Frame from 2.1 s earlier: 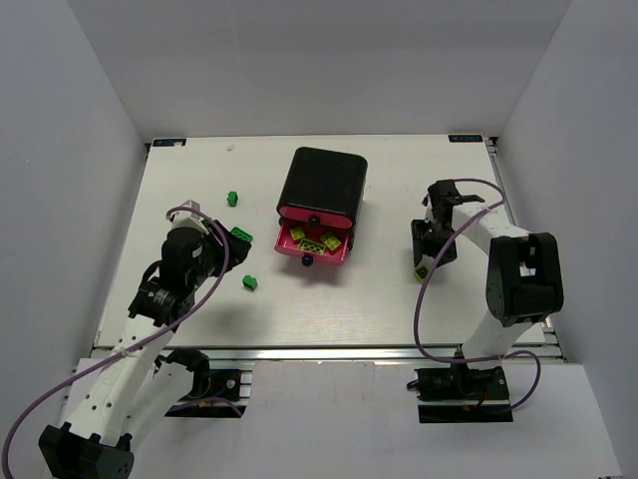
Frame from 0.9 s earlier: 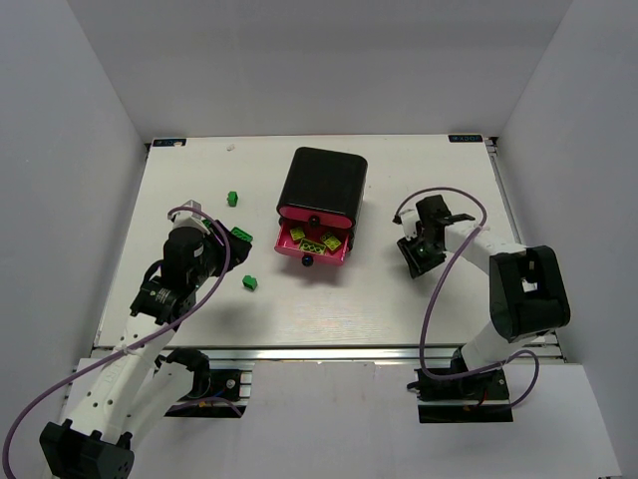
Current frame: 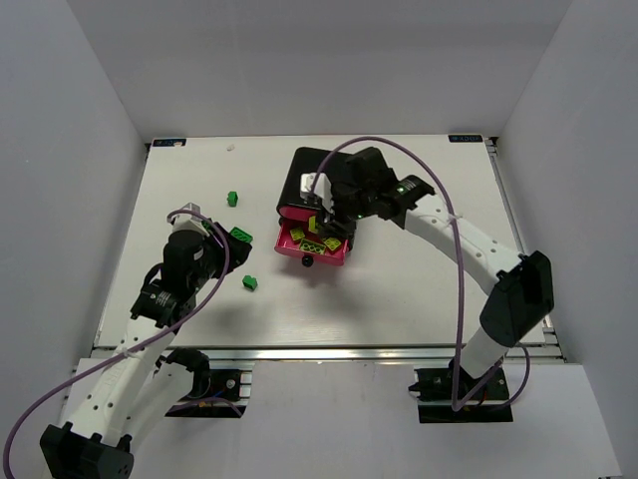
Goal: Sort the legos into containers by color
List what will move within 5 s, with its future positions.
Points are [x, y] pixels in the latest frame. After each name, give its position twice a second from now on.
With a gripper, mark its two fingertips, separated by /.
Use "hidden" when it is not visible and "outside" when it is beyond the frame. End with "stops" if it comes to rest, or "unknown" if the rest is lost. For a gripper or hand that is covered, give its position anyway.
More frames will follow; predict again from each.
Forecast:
lime green lego brick: [314, 224] [313, 231] hidden [325, 241] hidden hidden hidden hidden hidden hidden hidden
pink drawer with black knob: [313, 242] [313, 242] [313, 242] [313, 242] [313, 242] hidden hidden [316, 226] stops
robot's left gripper: [234, 252]/[249, 245] [234, 256]/[248, 248] [234, 256]/[248, 248] [235, 255]/[247, 249] [228, 254]/[245, 243] [216, 267]/[237, 252] [232, 258]/[253, 244] [264, 246]/[269, 244] [291, 251]/[297, 247] [304, 249]/[313, 242] [312, 246]/[316, 242]
robot's right gripper: [318, 234]/[319, 222] [318, 238]/[320, 226] [325, 252]/[328, 231] [325, 241]/[325, 238] [315, 269]/[315, 269] [317, 257]/[317, 257] [322, 239]/[322, 239] [322, 236]/[322, 236] [327, 227]/[328, 225] [336, 232]/[338, 228] [342, 228]/[343, 224]

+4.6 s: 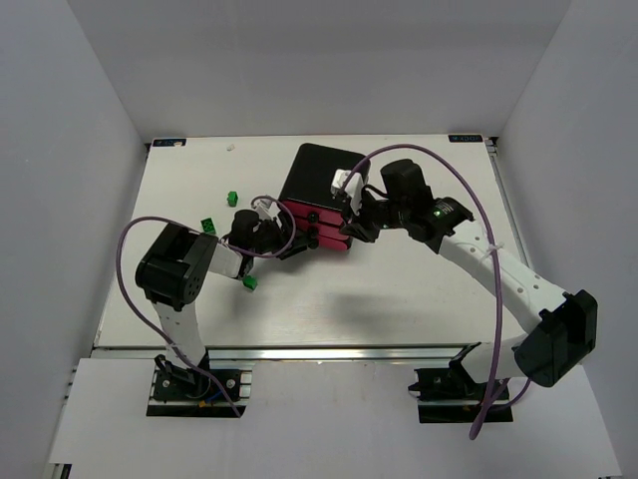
pink drawer with black knob: [316, 225] [316, 224] [316, 224] [316, 224] [316, 224] [316, 224] [316, 224] [316, 224] hidden [330, 225] [331, 225]
pink drawer with black knob: [316, 237] [316, 237] [313, 250] [313, 250] [313, 250] [313, 250] [313, 250] [316, 251] [324, 253] [328, 254] [330, 254]
robot's left gripper: [307, 246]/[316, 239] [313, 245]/[317, 242] [303, 268]/[310, 263] [288, 254]/[299, 250] [224, 258]/[236, 251] [160, 285]/[179, 265] [156, 291]/[174, 269] [181, 295]/[198, 277] [205, 274]/[223, 258] [213, 264]/[231, 247] [212, 258]/[231, 241]
robot's right gripper: [338, 231]/[340, 226] [342, 228]/[343, 224] [341, 230]/[343, 224] [338, 259]/[338, 247] [283, 276]/[281, 266] [253, 298]/[261, 273] [249, 282]/[254, 273] [258, 253]/[261, 245] [308, 236]/[311, 228] [318, 248]/[320, 240] [316, 259]/[320, 244]

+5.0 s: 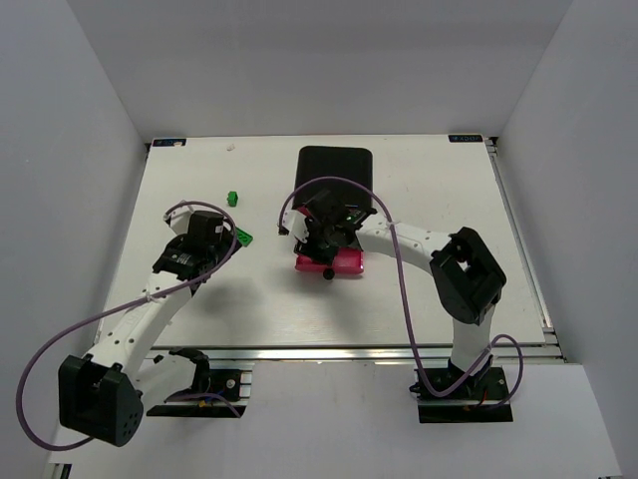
square green lego brick: hidden [208, 227] [208, 227] hidden hidden [293, 237] [312, 249] [308, 255] stops
robot's left gripper: [212, 259]/[232, 242] [197, 237]/[214, 223] [196, 231]/[219, 221] [206, 231]/[215, 228] [236, 219]/[245, 217] [290, 246]/[297, 245] [306, 256]/[320, 251] [287, 225]/[287, 225] [192, 276]/[209, 259] [182, 290]/[200, 271] [182, 290]/[200, 270]
robot's right gripper: [317, 259]/[321, 243] [307, 243]/[309, 236] [319, 237]/[322, 222] [328, 232]/[333, 218] [331, 232]/[342, 203] [344, 211]/[345, 208] [343, 214]/[347, 207] [322, 231]/[323, 226] [236, 245]/[243, 223] [237, 247]/[252, 226] [240, 242]/[250, 230]

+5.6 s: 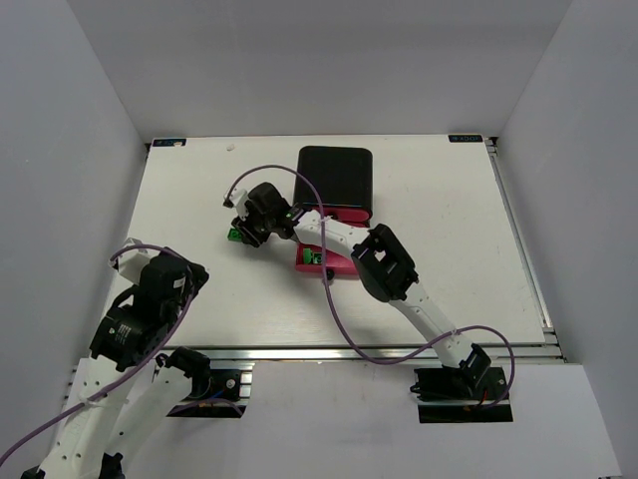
long green lego brick: [239, 236] [258, 245] [306, 247] [341, 251] [343, 260] stops
small green lego brick: [232, 199] [232, 199] [232, 199] [232, 199] [232, 199] hidden [235, 201] [253, 213] [290, 246] [318, 245] [332, 246]
robot's left gripper: [183, 286]/[200, 266] [186, 282]/[203, 263] [204, 267]/[224, 251] [214, 244]/[239, 228] [207, 220]/[230, 206] [223, 204]/[243, 197] [229, 199]/[237, 196] [249, 205]/[256, 203] [288, 240]/[294, 241] [316, 242]/[322, 243] [329, 235]/[343, 237]
robot's right gripper: [244, 241]/[249, 232] [260, 238]/[261, 225] [325, 259]/[328, 247] [349, 253]/[355, 240] [347, 251]/[353, 233] [353, 239]/[356, 229] [358, 227]/[361, 217] [357, 224]/[363, 212] [359, 204]/[359, 204] [369, 206]/[369, 206] [366, 213]/[366, 213]

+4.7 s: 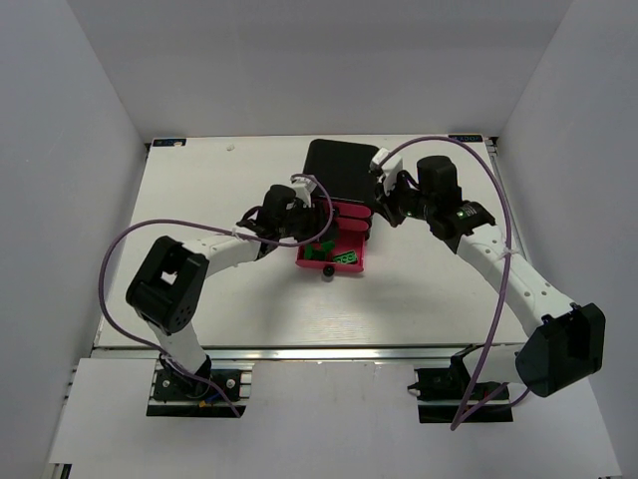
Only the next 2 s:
small green lego brick: [327, 245] [336, 246] [340, 246] hidden hidden
pink drawer with black knob: [331, 250] [331, 250] [331, 249] [333, 234] [333, 228]
robot's left gripper: [326, 234]/[338, 235] [326, 222]/[326, 222] [244, 248]/[266, 242] [231, 268]/[254, 258] [231, 265]/[255, 254]
robot's right gripper: [371, 205]/[371, 205] [359, 246]/[359, 246] [337, 285]/[337, 285] [342, 253]/[342, 253] [340, 244]/[340, 244]

